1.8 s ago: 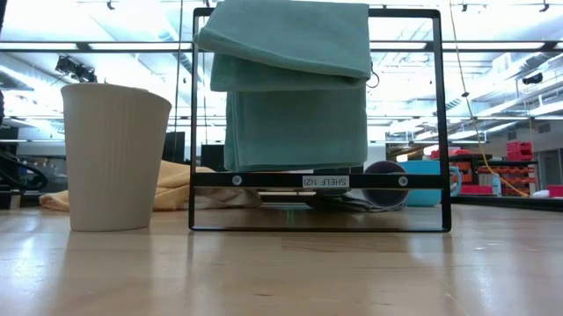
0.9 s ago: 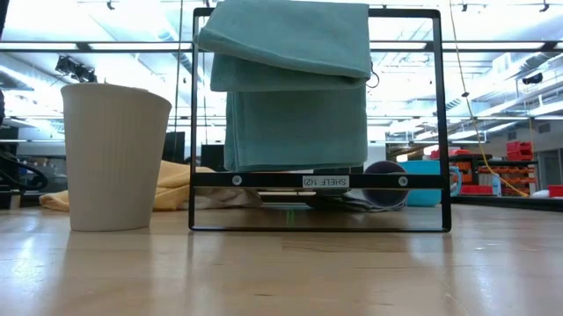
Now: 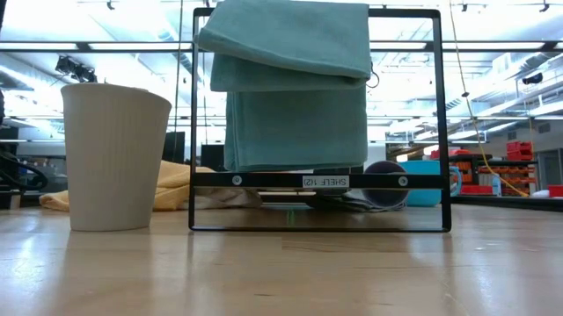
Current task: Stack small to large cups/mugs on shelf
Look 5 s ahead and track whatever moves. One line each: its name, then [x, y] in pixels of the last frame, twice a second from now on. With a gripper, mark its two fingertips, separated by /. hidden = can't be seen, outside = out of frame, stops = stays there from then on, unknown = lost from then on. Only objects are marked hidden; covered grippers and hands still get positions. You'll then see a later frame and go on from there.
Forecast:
robot's right gripper: outside outside outside outside outside outside outside [377, 8]/[375, 10] [372, 29]/[371, 31] [376, 40]/[374, 42] [370, 62]/[368, 63]

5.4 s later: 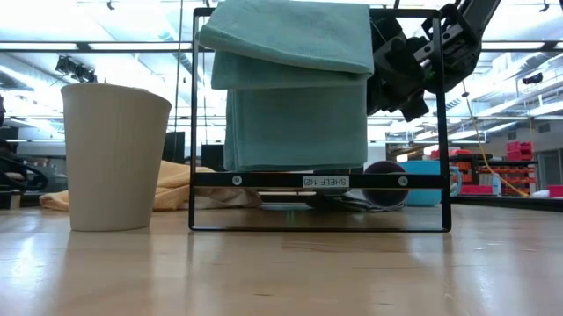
robot's right gripper: [369, 65]/[367, 66] [362, 85]/[360, 87] [360, 90]/[355, 94] [360, 90]/[348, 101] [364, 86]/[347, 103] [363, 94]/[343, 114] [352, 109]/[334, 127] [348, 115]/[332, 133] [363, 117]/[348, 134] [371, 115]/[356, 132] [348, 126]/[340, 136]

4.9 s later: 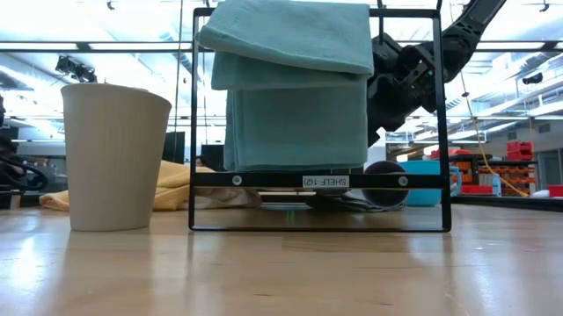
robot's right gripper: [354, 120]/[343, 132] [335, 134]/[334, 135] [322, 119]/[322, 119] [318, 110]/[317, 110] [331, 134]/[330, 135] [352, 88]/[352, 89] [410, 4]/[409, 7] [428, 34]/[425, 39] [411, 71]/[403, 82] [400, 112]/[390, 121] [375, 74]/[367, 87]

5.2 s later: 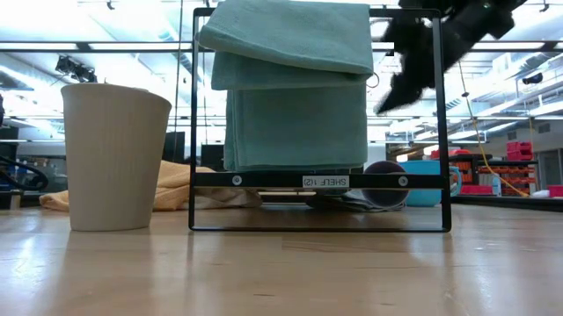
robot's right gripper: [382, 104]/[378, 112] [385, 140]/[382, 138] [389, 158]/[386, 152] [385, 165]/[383, 158] [386, 166]/[385, 159] [388, 167]/[387, 160] [386, 170]/[385, 164] [384, 171]/[384, 171] [383, 166]/[383, 165] [390, 155]/[389, 155] [390, 128]/[385, 124]

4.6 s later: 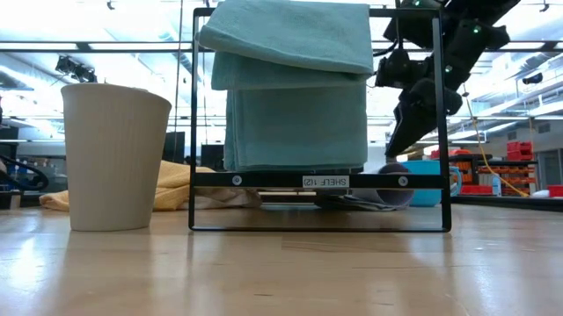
purple cup: [384, 186] [384, 186] [384, 186] [384, 186] [384, 186] [384, 186] [384, 186] [384, 186] [383, 185] [378, 177] [375, 169]
robot's right gripper: [390, 154]/[389, 154] [402, 140]/[394, 135] [395, 146]/[387, 137] [393, 139]/[386, 129] [394, 142]/[392, 132] [398, 148]/[396, 137] [401, 162]/[398, 148] [395, 170]/[393, 156] [391, 176]/[389, 164] [387, 166]/[387, 164] [384, 155]/[384, 154]

